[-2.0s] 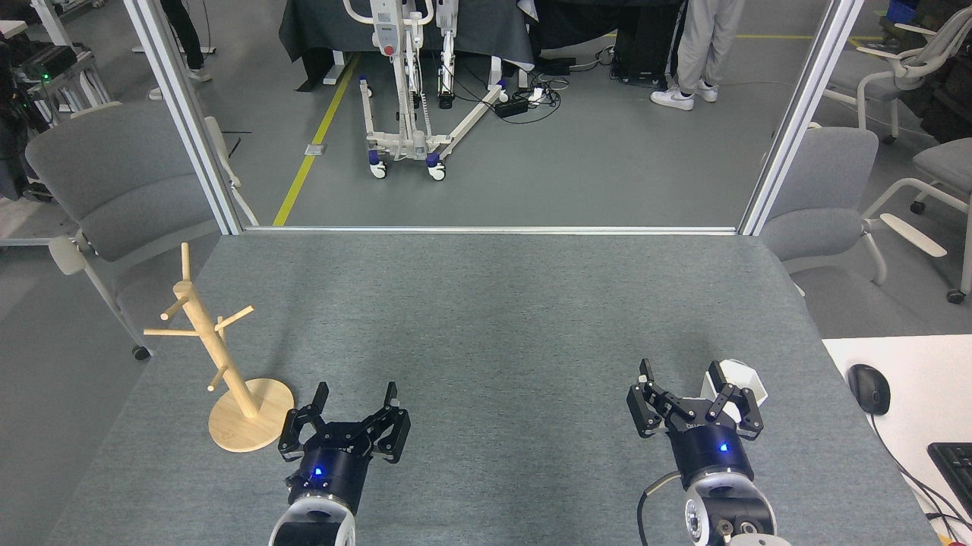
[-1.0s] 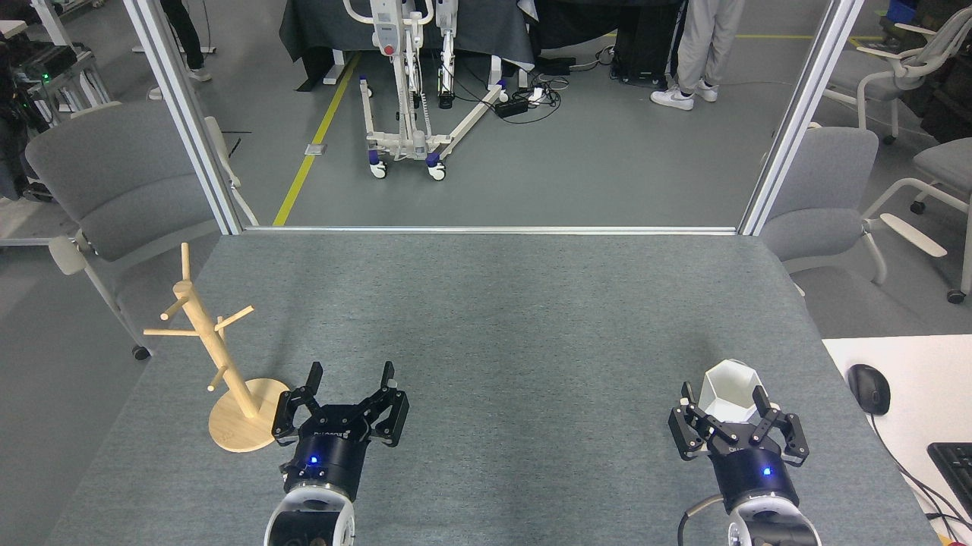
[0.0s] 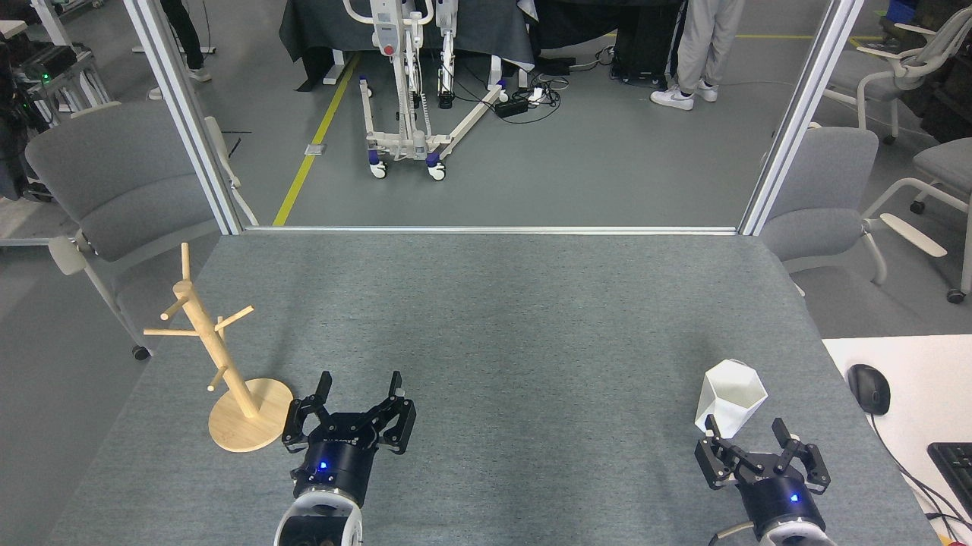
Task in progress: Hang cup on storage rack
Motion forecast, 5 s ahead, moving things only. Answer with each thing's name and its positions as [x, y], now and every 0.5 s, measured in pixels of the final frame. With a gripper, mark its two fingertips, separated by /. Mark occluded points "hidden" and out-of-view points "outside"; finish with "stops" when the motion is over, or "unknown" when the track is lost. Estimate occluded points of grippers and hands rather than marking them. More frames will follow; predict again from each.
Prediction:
robot's left gripper: [334, 372]/[398, 372] [337, 374]/[399, 374] [339, 377]/[401, 377] [341, 371]/[403, 371] [344, 370]/[405, 370] [345, 368]/[406, 368] [347, 366]/[408, 367] [347, 366]/[408, 366] [347, 365]/[408, 366] [347, 354]/[408, 355] [346, 354]/[407, 354]
robot's right gripper: [776, 423]/[713, 421] [772, 413]/[711, 411] [770, 401]/[710, 398] [775, 395]/[715, 392] [774, 393]/[714, 390] [766, 387]/[707, 384] [764, 385]/[706, 383] [760, 386]/[703, 384] [760, 385]/[702, 383] [758, 383]/[701, 381] [738, 377]/[715, 377]

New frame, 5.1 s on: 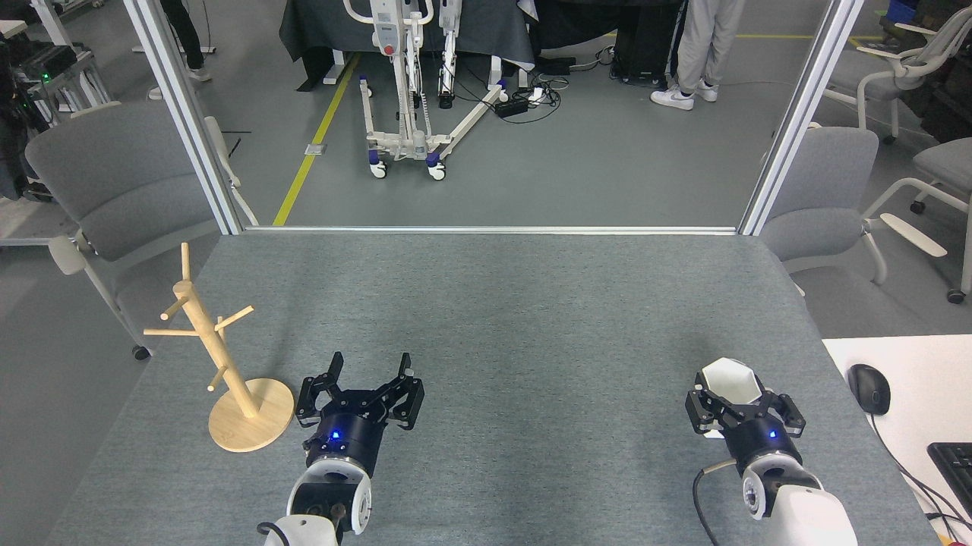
white hexagonal cup: [727, 397] [721, 388] [743, 319] [767, 249] [662, 253] [614, 277] [583, 303] [567, 315] [560, 320] [554, 321] [545, 335]
robot's left gripper: [346, 353]/[407, 354] [346, 352]/[408, 353] [345, 337]/[407, 338] [452, 352]/[515, 381] [515, 322]/[571, 362] [546, 315]/[599, 359] [548, 311]/[599, 354] [576, 326]/[582, 332] [572, 335]/[572, 335] [569, 335]/[569, 335] [572, 350]/[572, 350]
robot's right gripper: [734, 377]/[717, 377] [721, 365]/[716, 365] [746, 295]/[743, 295] [780, 226]/[776, 225] [674, 228]/[671, 227] [622, 256]/[618, 256] [591, 280]/[589, 280] [567, 299]/[566, 299] [585, 308]/[540, 300] [585, 311]/[519, 300] [581, 253]/[514, 243]

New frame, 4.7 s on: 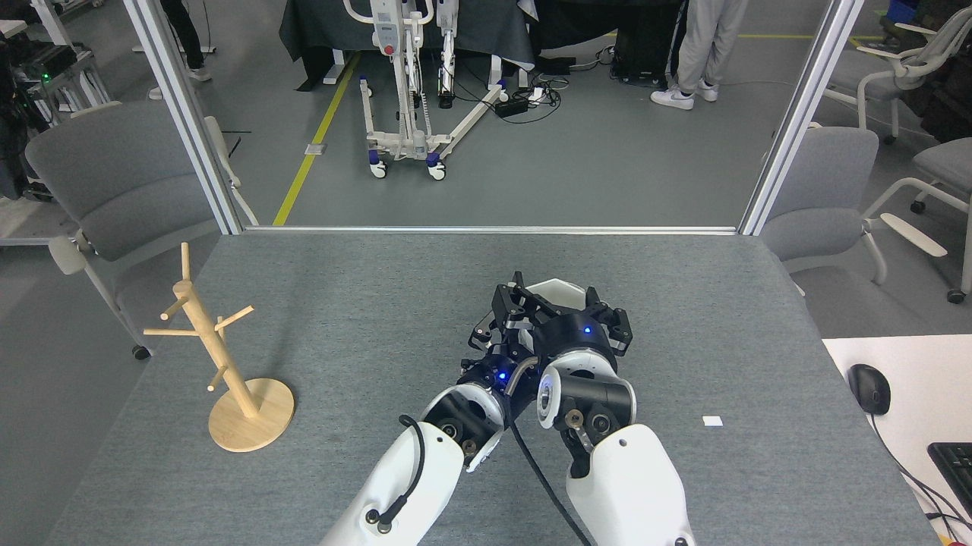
white hexagonal cup: [553, 318] [540, 344] [498, 370] [362, 391] [255, 401] [165, 414] [95, 400] [100, 376] [109, 365] [123, 359] [163, 362]
robot's left gripper: [564, 333]/[564, 333] [571, 358]/[571, 358] [510, 376]/[510, 376] [378, 396]/[378, 396] [286, 397]/[286, 397] [204, 418]/[204, 418] [130, 397]/[130, 397] [129, 368]/[129, 368] [134, 365]/[134, 365] [140, 360]/[140, 360] [176, 361]/[176, 361]
robot's right gripper: [587, 295]/[521, 282] [614, 233]/[549, 218] [791, 250]/[730, 235] [777, 347]/[713, 350] [767, 379]/[701, 381] [746, 373]/[680, 371] [737, 375]/[671, 373] [738, 377]/[673, 375] [737, 371]/[671, 369] stops

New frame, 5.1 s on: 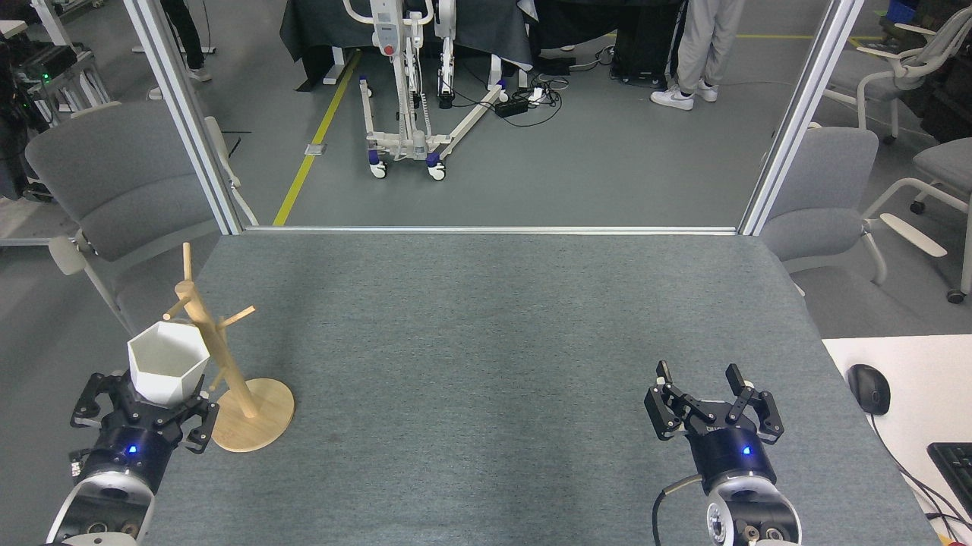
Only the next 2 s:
robot's left gripper: [177, 362]/[182, 364] [153, 364]/[220, 382] [172, 398]/[236, 413] [276, 423]/[333, 439] [412, 344]/[471, 362]
robot's right gripper: [730, 370]/[666, 368] [730, 372]/[666, 370] [728, 371]/[664, 369] [718, 378]/[655, 378] [720, 350]/[657, 349]

